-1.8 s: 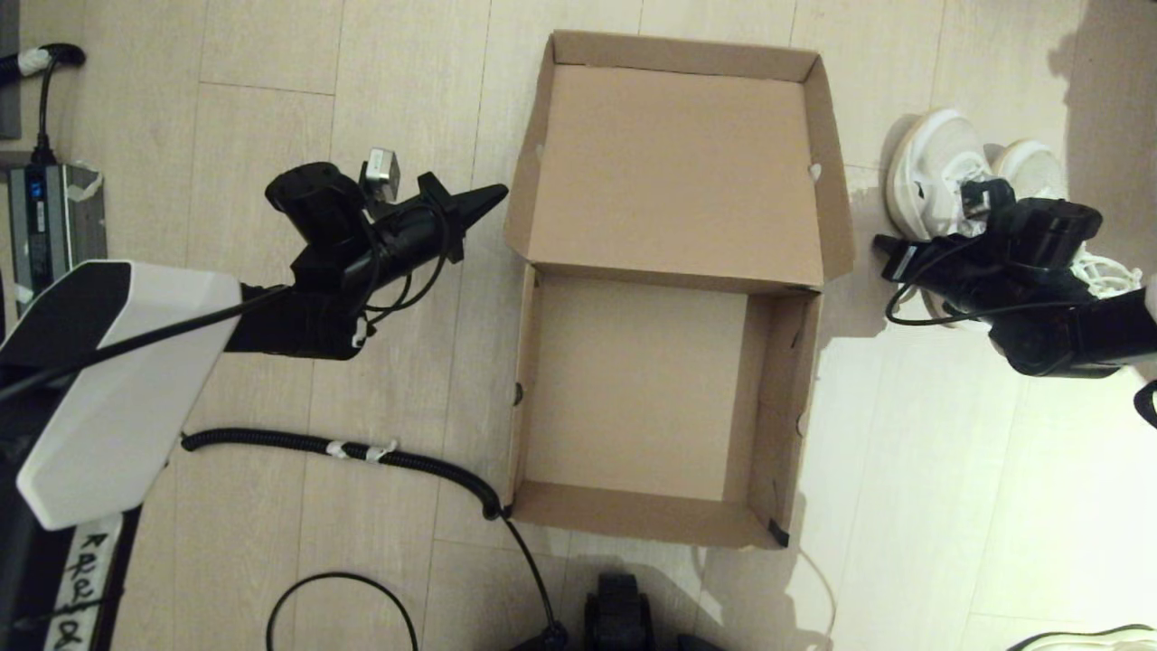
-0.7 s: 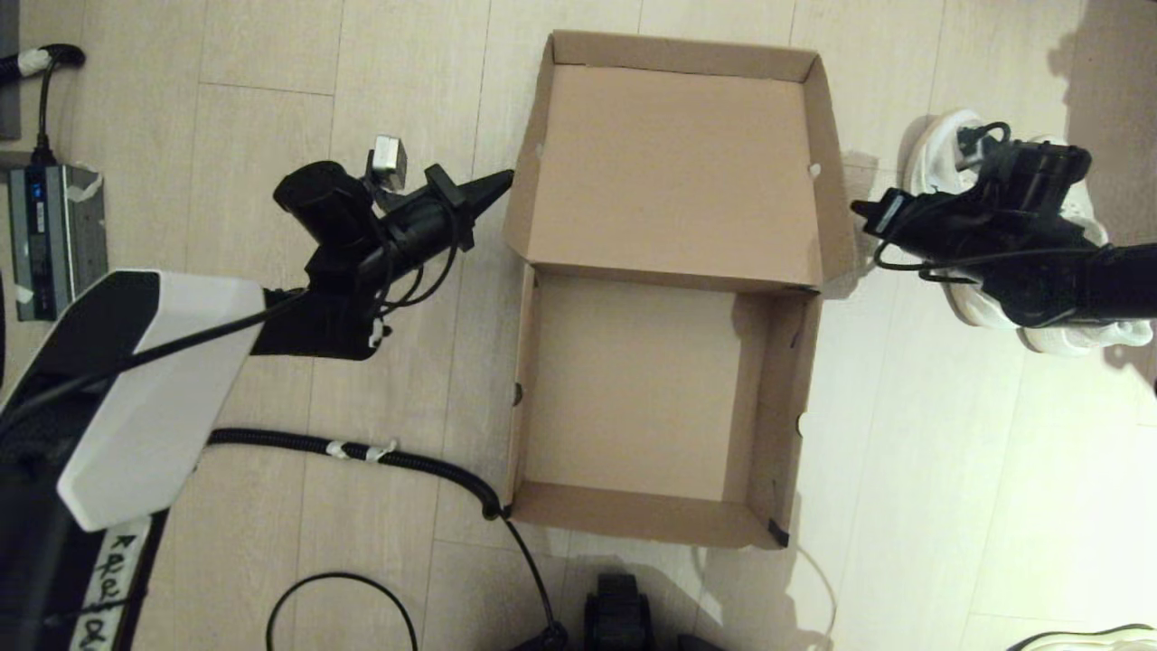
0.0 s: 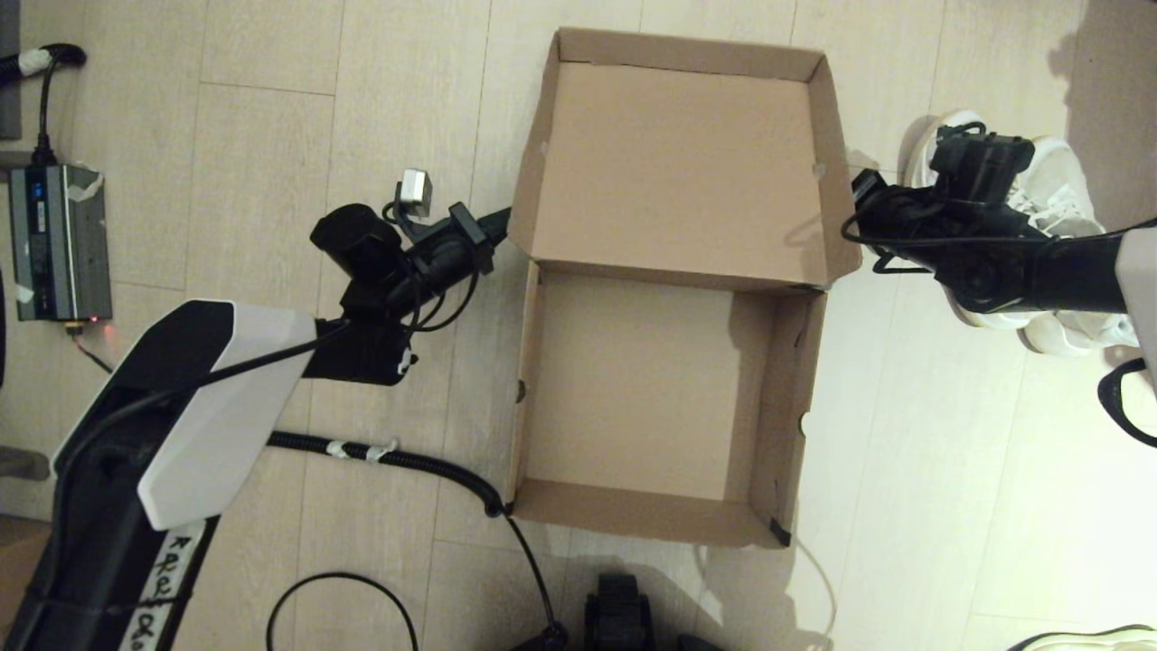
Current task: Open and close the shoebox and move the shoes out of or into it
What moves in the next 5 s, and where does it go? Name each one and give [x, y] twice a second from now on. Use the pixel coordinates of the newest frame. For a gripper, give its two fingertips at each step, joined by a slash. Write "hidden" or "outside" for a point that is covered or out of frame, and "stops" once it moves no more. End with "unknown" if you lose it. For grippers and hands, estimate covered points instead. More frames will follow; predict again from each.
brown cardboard shoebox: [676, 286] [674, 269] [673, 262] [674, 252] [676, 243] [669, 243] [677, 247] [695, 264] stops
robot's left gripper: [529, 216]/[529, 215] [535, 214]/[535, 213] [544, 210]/[544, 209] [551, 201]/[551, 200] [554, 202]/[554, 201] [554, 205]/[554, 204] [559, 210]/[559, 209] [579, 247]/[580, 246] [593, 261]/[593, 260] stops
robot's right gripper: [827, 198]/[828, 200] [825, 185]/[826, 187] [820, 175]/[820, 178] [816, 163]/[816, 165] [826, 143]/[825, 146] [838, 149]/[837, 152] [829, 170]/[828, 173] [837, 183]/[836, 185] [844, 177]/[843, 179] [846, 163]/[845, 166] [836, 172]/[835, 175]

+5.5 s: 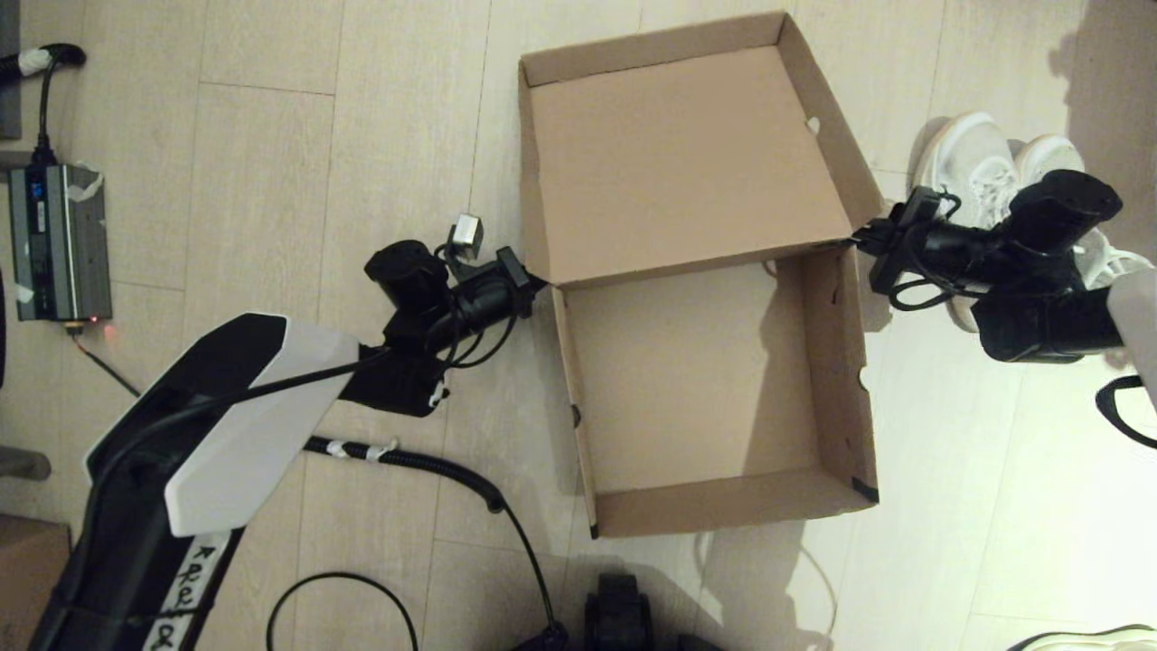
brown cardboard shoebox: [700, 273] [696, 300] [675, 319] [673, 322] [673, 322] [673, 322] [673, 322] [673, 322] [675, 323] [677, 324] [680, 312]
robot's left gripper: [572, 266]/[573, 265] [557, 284]/[558, 283] [539, 277]/[539, 276] [499, 267]/[499, 266] [497, 256]/[497, 256] [485, 214]/[487, 214] [468, 190]/[469, 190] [478, 201]/[479, 201] [521, 205]/[523, 205] [528, 208]/[530, 208] [536, 199]/[537, 199]
robot's right gripper: [828, 221]/[826, 224] [842, 266]/[841, 268] [845, 325]/[844, 328] [875, 276]/[874, 278] [880, 247]/[879, 248] [863, 235]/[863, 236] [880, 188]/[881, 189] [833, 181]/[835, 182] [833, 177]/[835, 179] [816, 181]/[818, 183] [813, 183]/[814, 185]

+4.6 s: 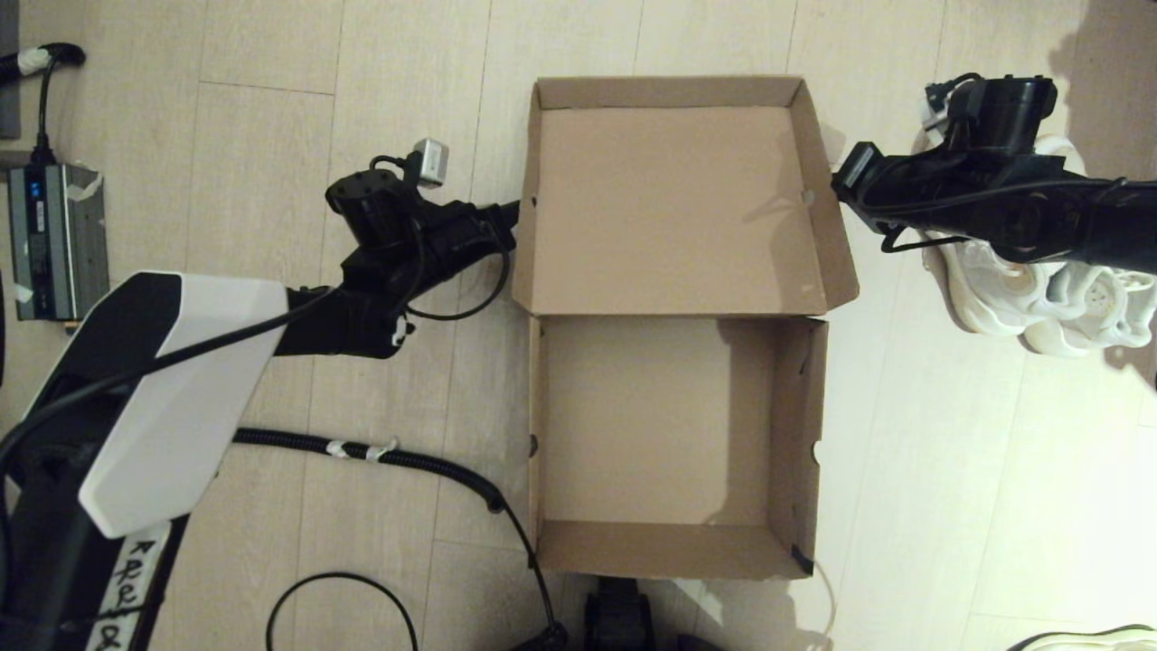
brown cardboard shoebox: [678, 324] [681, 306] [685, 273] [691, 254] [693, 245] [695, 239] [701, 245] [706, 252] [711, 255] [729, 261] [757, 266]
robot's left gripper: [529, 208]/[531, 208] [537, 194]/[539, 194] [546, 167]/[547, 167] [547, 138]/[549, 137] [549, 97]/[550, 96] [537, 42]/[537, 39] [554, 52]/[553, 49] [561, 70]/[560, 67] [556, 63]/[554, 60] [603, 55]/[601, 51] outside
robot's right gripper: [813, 183]/[815, 184] [815, 182]/[816, 184] [831, 159]/[832, 161] [848, 139]/[849, 141] [857, 125]/[859, 127] [863, 116]/[864, 119] [871, 108]/[872, 110] [874, 101]/[876, 103] [890, 109]/[891, 112] [932, 93]/[933, 96] outside

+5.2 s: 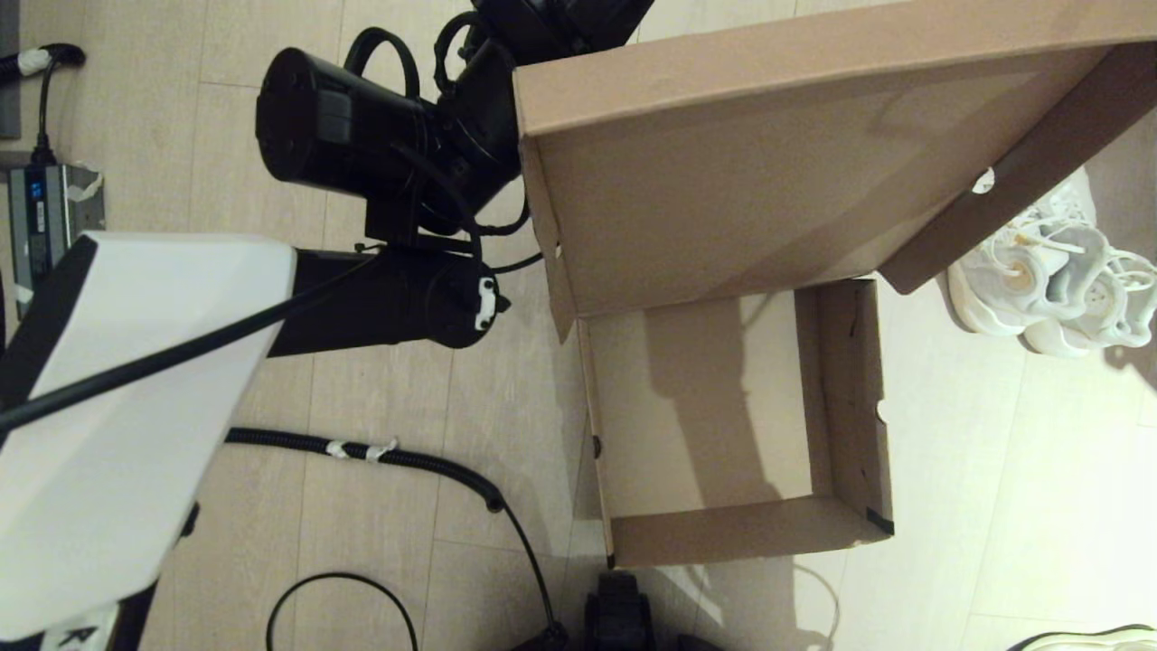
brown cardboard shoebox: [772, 268] [794, 357] [819, 466] [765, 439] [765, 439] [765, 439] [765, 439] [768, 438] [777, 432] [768, 433] [716, 445]
robot's left gripper: outside outside [860, 186]/[859, 181] [672, 168]/[671, 165] [625, 195]/[626, 195] [611, 262]/[613, 264] [546, 313]/[548, 313] [580, 342]/[582, 343] [606, 317]/[608, 318] [567, 304]/[568, 305] [506, 286]/[508, 287]
robot's right gripper: outside outside outside [1056, 211]/[1058, 212] [960, 286]/[964, 286] [978, 316]/[981, 316] [971, 318]/[974, 318] [934, 326]/[937, 326] [938, 355]/[941, 355] [922, 376]/[925, 376] [874, 394]/[877, 394]

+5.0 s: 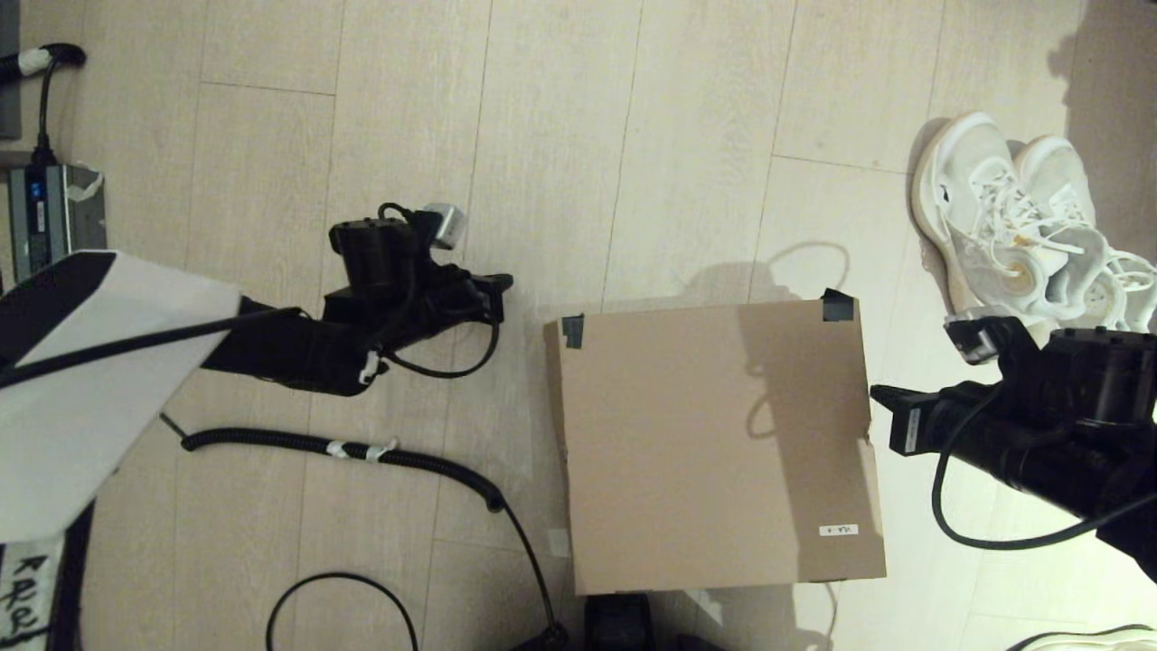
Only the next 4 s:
robot's left gripper: [506, 286]/[508, 287] [512, 331]/[514, 331] [547, 311]/[548, 312] [543, 264]/[545, 265] [521, 264]/[523, 265] [435, 276]/[437, 276] [213, 369]/[216, 369] outside outside
robot's right gripper: [874, 394]/[877, 394] [930, 398]/[933, 398] [884, 423]/[887, 423] [869, 445]/[871, 444] [876, 451]/[878, 450] [942, 400]/[945, 399] [1155, 478]/outside outside outside

